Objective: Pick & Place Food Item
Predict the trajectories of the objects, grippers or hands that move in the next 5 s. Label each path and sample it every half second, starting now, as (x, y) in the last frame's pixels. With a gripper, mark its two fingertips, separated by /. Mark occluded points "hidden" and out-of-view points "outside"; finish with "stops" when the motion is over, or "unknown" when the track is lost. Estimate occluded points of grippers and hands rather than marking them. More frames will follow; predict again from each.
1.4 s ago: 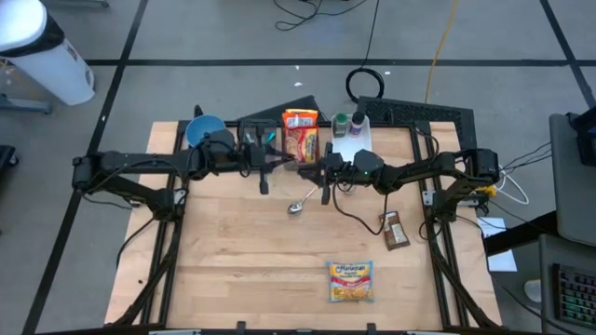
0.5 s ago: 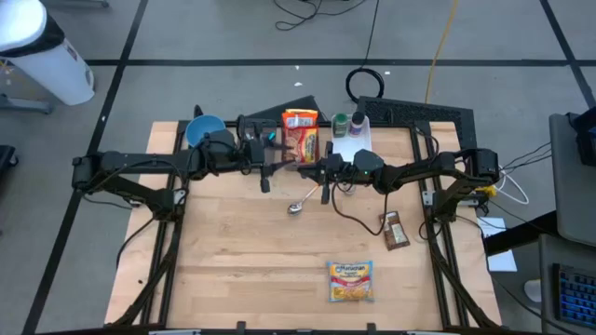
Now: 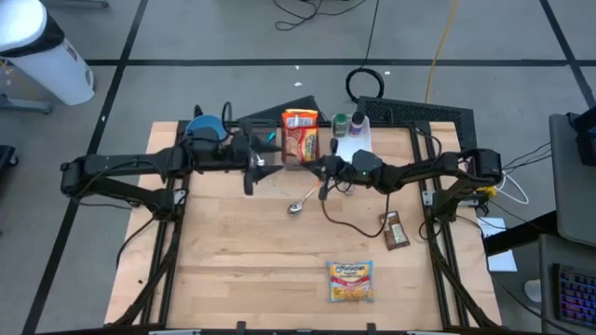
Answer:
iridescent rainbow spoon: (303, 164) (303, 157) (304, 151) (304, 147) (302, 148) (301, 149) (300, 149) (301, 149) (300, 147) (279, 145) (263, 142)
robot's left gripper: (282, 148)/(283, 166) (278, 142)/(283, 151) (287, 149)/(289, 155) (290, 157)/(288, 163) (290, 164)/(287, 171) (290, 166)/(288, 169) (289, 167)/(289, 168) (289, 168)/(289, 168) (288, 166)/(288, 167) (286, 160)/(286, 160) (265, 140)/(265, 141)
robot's right gripper: (300, 164)/(300, 164) (307, 155)/(307, 155) (312, 143)/(312, 143) (312, 140)/(312, 140) (310, 139)/(310, 139) (309, 140)/(309, 140) (309, 140)/(309, 140) (307, 143)/(309, 141) (305, 152)/(310, 144) (306, 160)/(314, 151) (302, 175)/(310, 163)

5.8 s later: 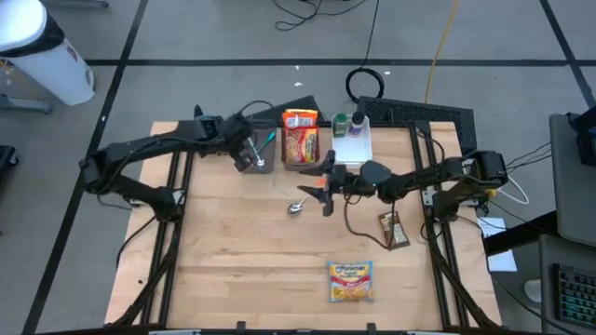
robot's left gripper: (241, 143)/(241, 144) (246, 153)/(246, 153) (249, 156)/(249, 156) (252, 159)/(252, 159) (252, 154)/(252, 154) (251, 158)/(251, 159) (251, 157)/(252, 160) (251, 149)/(254, 159) (264, 126)/(267, 135) (274, 145)/(274, 153) (277, 178)/(273, 188)
robot's right gripper: (298, 186)/(299, 173) (321, 179)/(324, 168) (322, 180)/(324, 169) (322, 180)/(324, 169) (322, 180)/(324, 169) (322, 180)/(324, 169) (322, 180)/(324, 169) (322, 179)/(324, 169) (322, 180)/(325, 168) (321, 182)/(324, 171) (319, 190)/(322, 180)

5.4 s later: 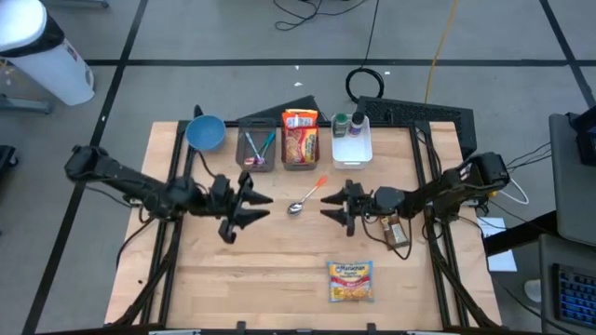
robot's left gripper: (273, 200)/(270, 212) (271, 209)/(267, 220) (275, 207)/(272, 219) (279, 217)/(279, 228) (279, 218)/(279, 229) (279, 218)/(279, 229) (280, 214)/(280, 225) (280, 208)/(281, 218) stops
robot's right gripper: (320, 211)/(320, 201) (321, 220)/(321, 209) (321, 219)/(321, 208) (315, 214)/(315, 202) (318, 212)/(319, 199) (347, 223)/(348, 211) (351, 202)/(357, 193) (348, 194)/(355, 183) (347, 195)/(356, 181) (343, 197)/(352, 184) (342, 193)/(350, 182)

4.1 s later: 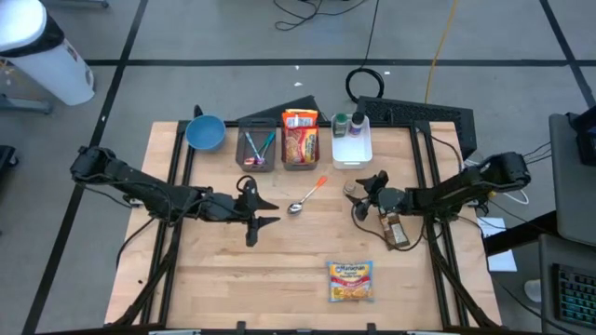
silver-lidded spice jar: (349, 188) (349, 188) (349, 188) (349, 188) (346, 190) (329, 200) (313, 210) (304, 213) stops
robot's left gripper: (280, 208)/(281, 218) (280, 208)/(281, 218) (280, 208)/(281, 218) (280, 208)/(281, 218) (280, 208)/(281, 218) (280, 208)/(281, 218) (280, 195)/(282, 205) (286, 201)/(288, 212) (291, 202)/(292, 220) (299, 205)/(300, 223) (308, 203)/(310, 222)
robot's right gripper: (346, 195)/(355, 181) (342, 196)/(351, 183) (341, 193)/(350, 181) (342, 192)/(349, 183) (342, 192)/(348, 184) (337, 197)/(342, 189) (307, 218)/(308, 208) (295, 224)/(294, 212) (294, 223)/(293, 212) (295, 221)/(294, 209) (295, 219)/(294, 207)

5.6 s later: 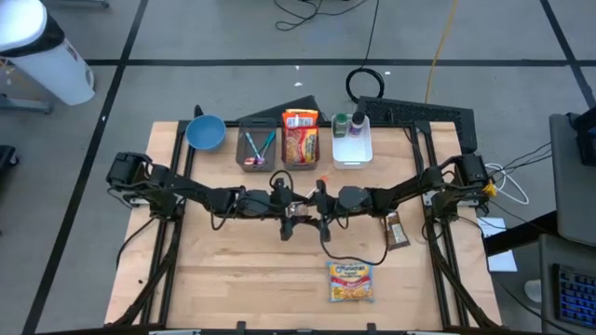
silver-lidded spice jar: (302, 209) (302, 203) (302, 197) (302, 196) (302, 195) (300, 194) (299, 194) (299, 197) (298, 194) stops
robot's left gripper: (307, 206)/(309, 223) (305, 200)/(309, 215) (304, 197)/(308, 210) (303, 196)/(308, 208) (303, 195)/(307, 206) (302, 191)/(306, 203) (301, 191)/(305, 203) (302, 191)/(306, 204) (301, 187)/(305, 199) stops
robot's right gripper: (295, 215)/(295, 203) (294, 204)/(295, 193) (294, 198)/(296, 187) (294, 196)/(296, 185) (294, 196)/(296, 185) (293, 197)/(295, 183) (293, 197)/(294, 183) (293, 202)/(293, 185) stops

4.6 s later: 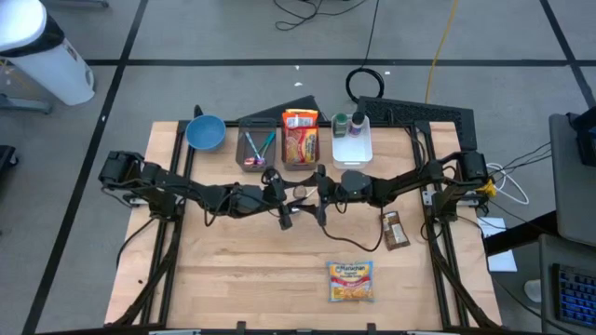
silver-lidded spice jar: (300, 192) (297, 191) (290, 191) (284, 189) (290, 187) (298, 186) (301, 183) stops
robot's left gripper: (303, 183)/(307, 195) (302, 184)/(306, 196) (293, 182)/(298, 194) (285, 180)/(290, 192) (296, 179)/(298, 190) (302, 180)/(304, 191) (305, 175)/(307, 186) stops
robot's right gripper: (293, 206)/(294, 187) (295, 203)/(297, 184) (303, 205)/(305, 187) (301, 201)/(303, 187) (298, 193)/(301, 179) (298, 191)/(299, 176) (298, 187)/(300, 173) stops

